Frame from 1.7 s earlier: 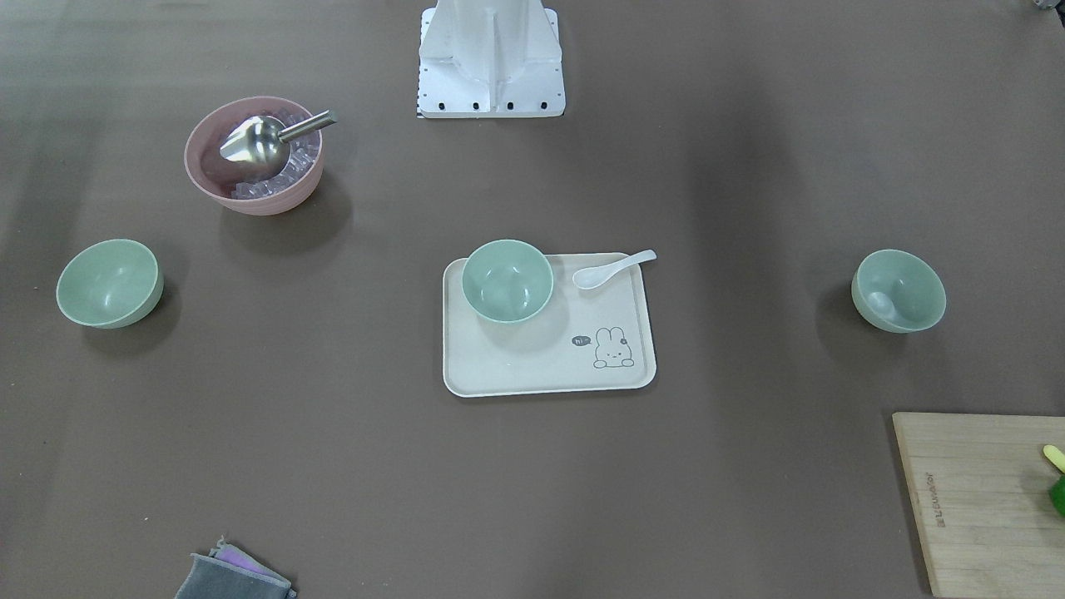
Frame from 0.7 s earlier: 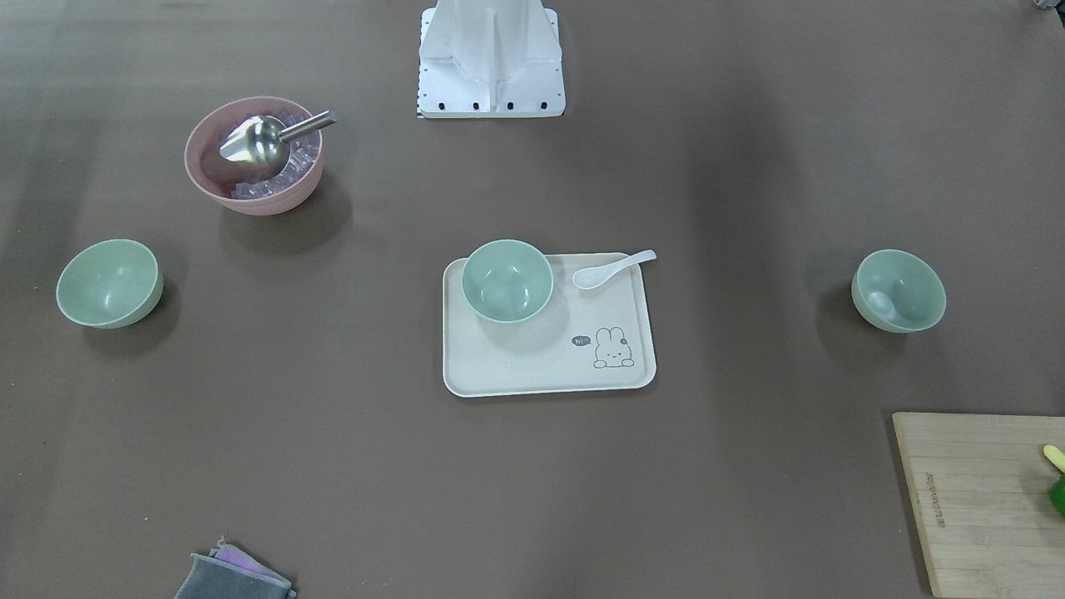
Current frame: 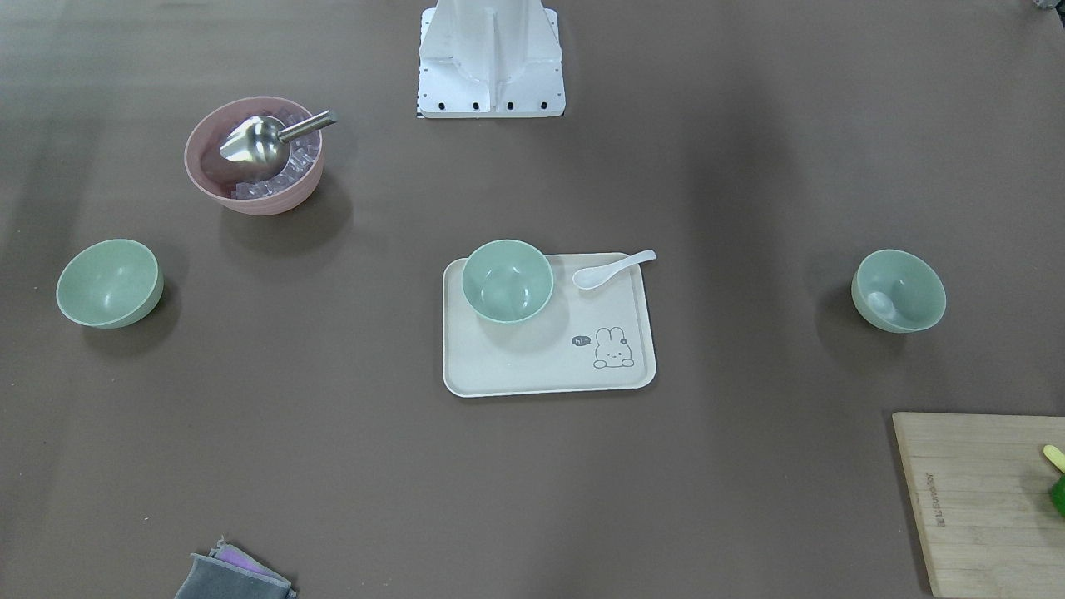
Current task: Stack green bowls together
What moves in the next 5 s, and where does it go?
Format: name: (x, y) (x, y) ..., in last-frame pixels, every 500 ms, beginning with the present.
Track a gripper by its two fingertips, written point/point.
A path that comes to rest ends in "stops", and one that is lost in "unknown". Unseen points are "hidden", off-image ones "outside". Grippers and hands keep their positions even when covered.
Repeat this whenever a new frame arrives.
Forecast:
robot's left gripper: outside outside outside outside outside outside/(1033, 261) (1027, 300)/(967, 294) (982, 304)/(938, 298) (966, 306)/(938, 302) (958, 303)/(939, 300) (946, 298)/(929, 295)
robot's right gripper: outside outside outside outside outside (30, 259)/outside (42, 263)/outside stops

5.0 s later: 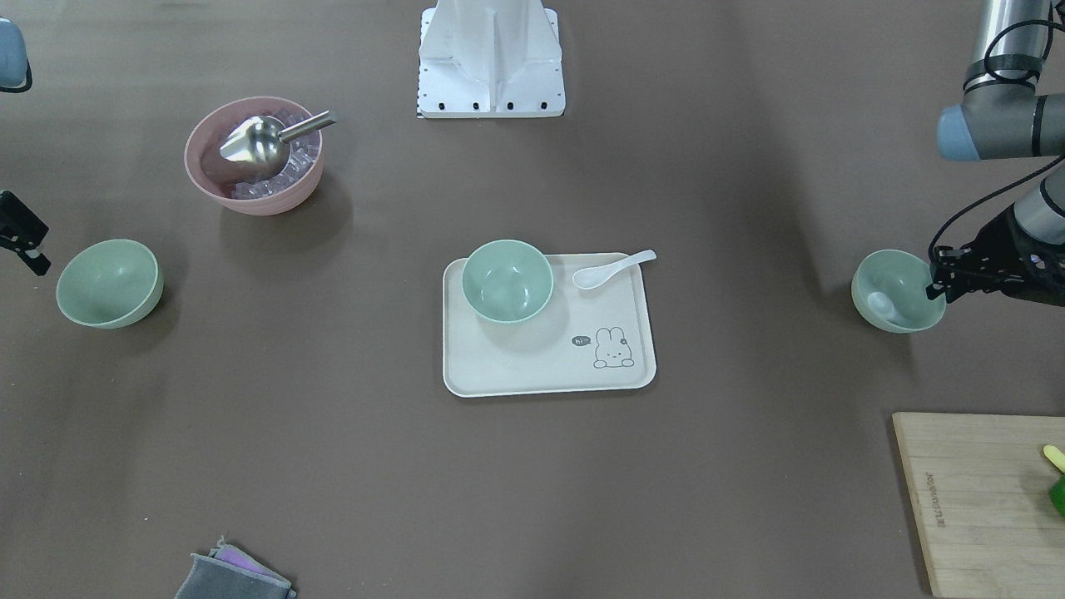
green bowl: (899, 291) (898, 290) (897, 290) (857, 289) (806, 289) (755, 288) (662, 281) (554, 272) (501, 268) stops
robot's left gripper: (946, 299)/(929, 295) (939, 292)/(925, 289) (939, 292)/(928, 289) (935, 291)/(932, 290) (921, 291)/(918, 291) (837, 292)/(835, 291) (672, 276)/(669, 275) (568, 256)/(566, 257) (542, 254)/(540, 254) stops

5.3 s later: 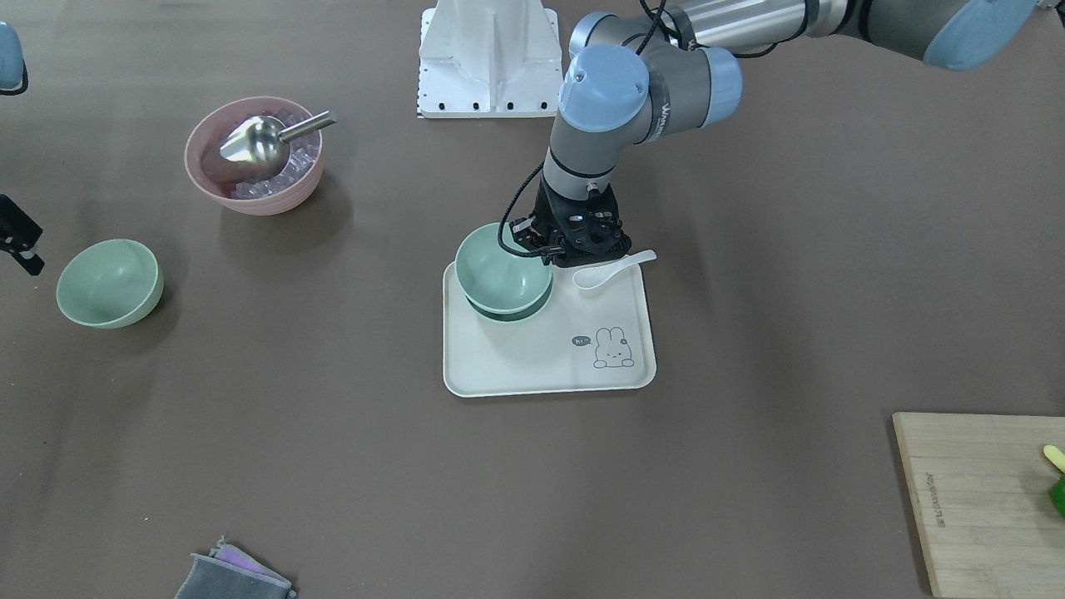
robot's left gripper: (549, 256)/(547, 256) (551, 260)/(549, 260) (554, 264)/(552, 264) (551, 261)/(549, 262) (550, 260)/(548, 260) (551, 262)/(549, 262) (550, 264)/(548, 265) (556, 266)/(539, 269) (563, 255)/(524, 259) (655, 231)/(596, 234) (887, 253)/(816, 247)

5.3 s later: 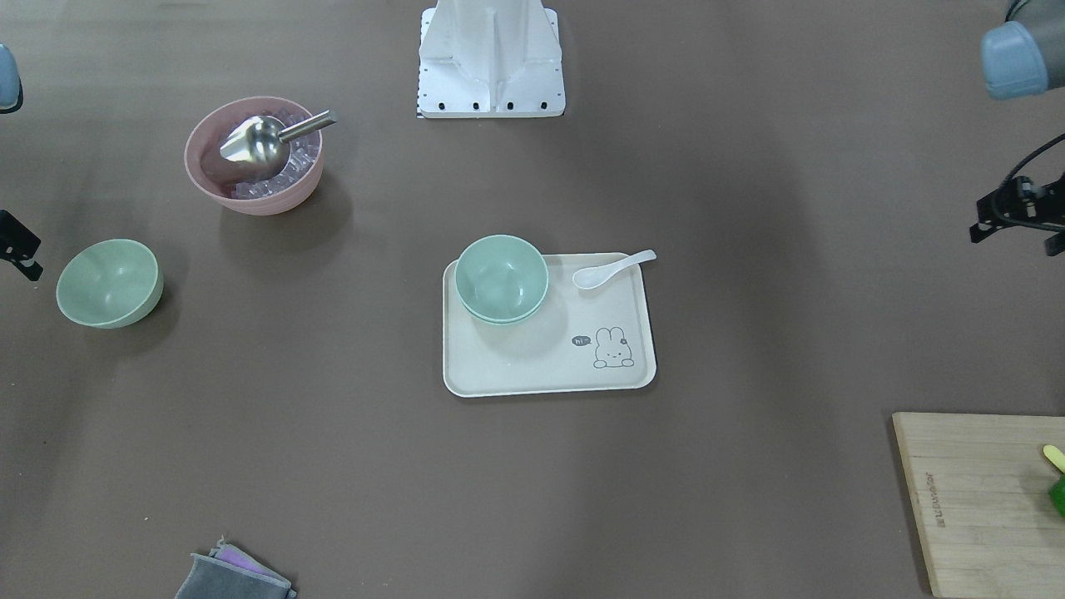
green bowl: (110, 283) (110, 283) (110, 283) (110, 283) (110, 283) (110, 283) (114, 280) (129, 275) (223, 290) (321, 287) (424, 254)
robot's left gripper: (1021, 252)/(952, 240) outside/(1013, 227) outside/(1015, 215) outside/(1015, 215) outside/(1014, 212) outside/(1014, 212) outside/(1013, 212) outside/(1014, 212) outside/(1014, 213) outside/(1014, 213) outside/(1018, 207)
robot's right gripper: (38, 271)/outside (88, 278)/(22, 282) (87, 272)/(32, 274) (76, 269)/(47, 270) (82, 270)/(62, 271) (81, 270)/(65, 271) (79, 270)/(68, 271) (85, 273)/(82, 273) (163, 302)/(160, 302) (312, 285)/(309, 286) (414, 249)/(411, 250)

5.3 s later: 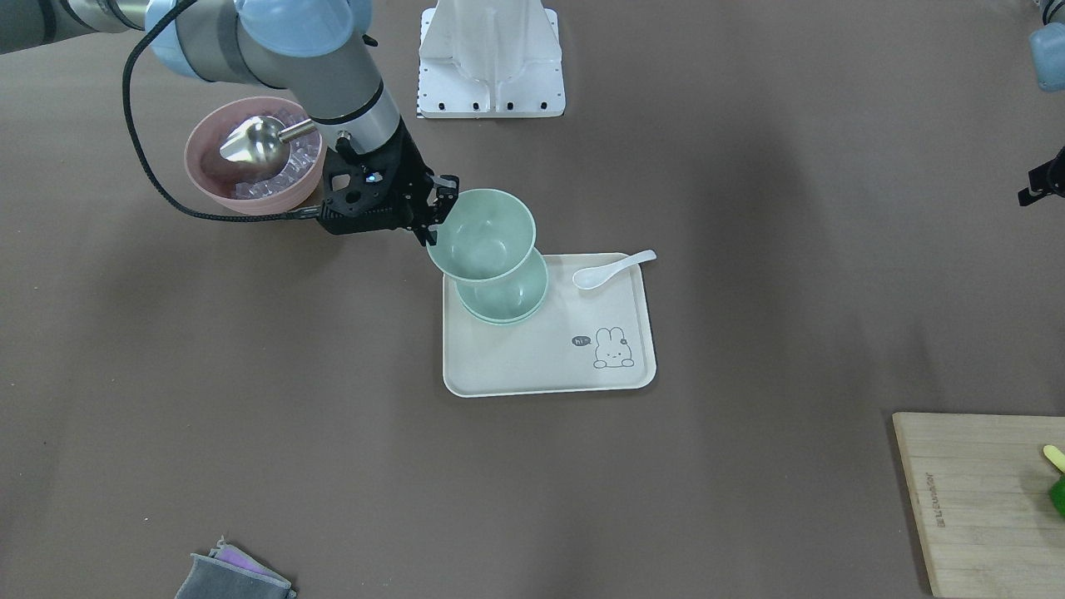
green bowl: (481, 236) (508, 250) (508, 253) (504, 256) (504, 256) (503, 260) (501, 266) stops
robot's right gripper: (440, 240)/(437, 240) (462, 250)/(459, 250) (460, 255)/(457, 255) (456, 255)/(453, 255) (457, 255)/(454, 255) (456, 259)/(452, 259) stops

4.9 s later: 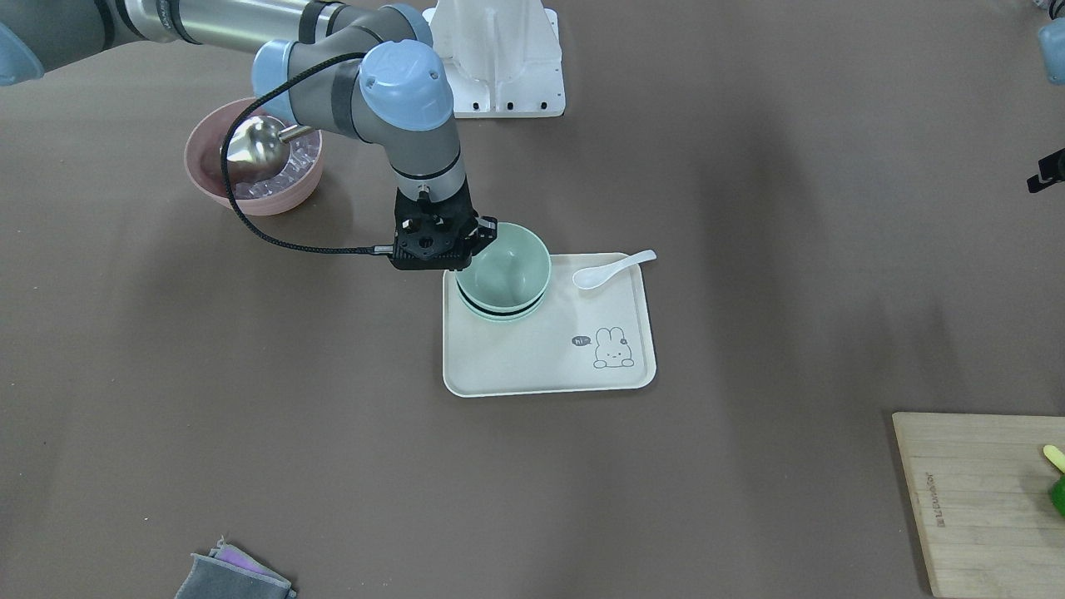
robot's left gripper: outside/(1034, 187) outside/(1034, 187) outside/(1034, 186) outside outside outside outside outside outside stops
robot's right gripper: (457, 266)/(454, 266) (468, 268)/(444, 268) (502, 259)/(441, 263) (448, 274)/(380, 279) (239, 276)/(159, 286) (36, 248)/outside outside outside outside stops

